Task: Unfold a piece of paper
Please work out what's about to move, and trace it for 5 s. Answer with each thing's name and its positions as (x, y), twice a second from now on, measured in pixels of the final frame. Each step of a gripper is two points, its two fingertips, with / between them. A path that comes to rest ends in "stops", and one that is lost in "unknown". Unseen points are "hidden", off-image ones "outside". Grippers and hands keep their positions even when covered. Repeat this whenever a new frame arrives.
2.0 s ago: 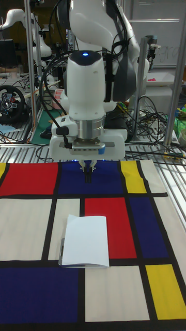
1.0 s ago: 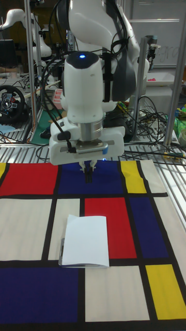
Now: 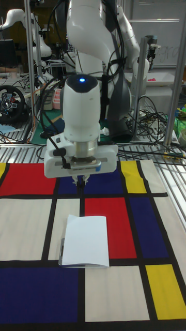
robot gripper: (79, 195)/(83, 195) (78, 198)/(82, 198) (77, 202)/(80, 202) (76, 204)/(80, 204) (78, 204)/(82, 204) (78, 203)/(81, 203) (77, 203)/(81, 203) (77, 204)/(81, 205) (76, 209)/(80, 209) (74, 213)/(77, 213) (71, 217)/(74, 218)

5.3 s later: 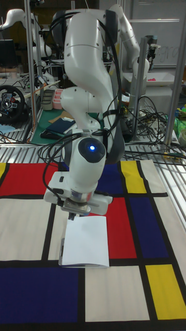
robot gripper: (69, 219)/(73, 220) (69, 220)/(72, 220) (68, 220)/(71, 221) (68, 220)/(71, 221) (65, 218)/(73, 221) (63, 216)/(75, 220) (60, 214)/(77, 220) (58, 211)/(79, 219) (56, 211)/(80, 219) (55, 214)/(79, 219) (55, 215)/(79, 219)

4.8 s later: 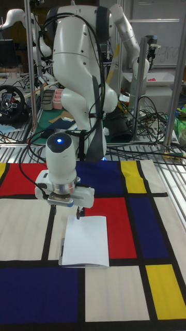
white sheet of paper: (86, 241) (86, 241) (86, 241) (86, 241) (86, 241) (86, 241) (87, 241) (87, 240) (88, 240) (89, 240) (91, 240)
robot gripper: (54, 215)/(78, 219) (57, 216)/(81, 220) (60, 218)/(84, 222) (62, 219)/(85, 223) (64, 220)/(87, 223) (66, 221)/(87, 224) (72, 221)/(80, 223) (75, 222)/(78, 223) (76, 222)/(79, 223) (81, 220)/(84, 221) (87, 218)/(90, 218)

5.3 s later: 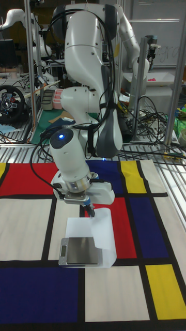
white sheet of paper: (92, 240) (93, 240) (94, 239) (95, 239) (96, 240) (97, 240) (97, 240) stops
robot gripper: (91, 216)/(93, 217) (96, 214)/(98, 214) (102, 211)/(105, 211) (105, 210)/(108, 210) (110, 209)/(112, 210) (114, 209)/(117, 209) (115, 209)/(118, 209) (116, 209)/(118, 210) stops

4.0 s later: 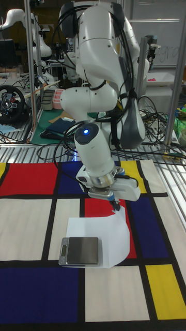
white sheet of paper: (99, 240) (99, 240) (99, 240) (99, 240) (99, 240) (99, 240) (102, 239) (104, 239) stops
robot gripper: (116, 210)/(119, 211) (116, 210)/(119, 210) (116, 210)/(119, 210) (117, 210)/(119, 210) (117, 210)/(119, 210) (116, 210)/(120, 210) (111, 209)/(125, 211) (106, 208)/(129, 211) (108, 208)/(131, 211) (111, 209)/(133, 211) (111, 209)/(133, 211)

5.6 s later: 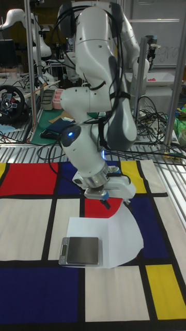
white sheet of paper: (105, 239) (106, 238) (107, 238) (108, 239) (108, 240) (109, 242) stops
robot gripper: (109, 209)/(132, 211) (110, 206)/(133, 209) (111, 203)/(135, 206) (110, 202)/(135, 205) (109, 202)/(135, 206) (108, 203)/(134, 207) (110, 204)/(130, 207) (114, 204)/(126, 206) (118, 205)/(122, 206) (121, 207)/(125, 208) (125, 209)/(128, 209)

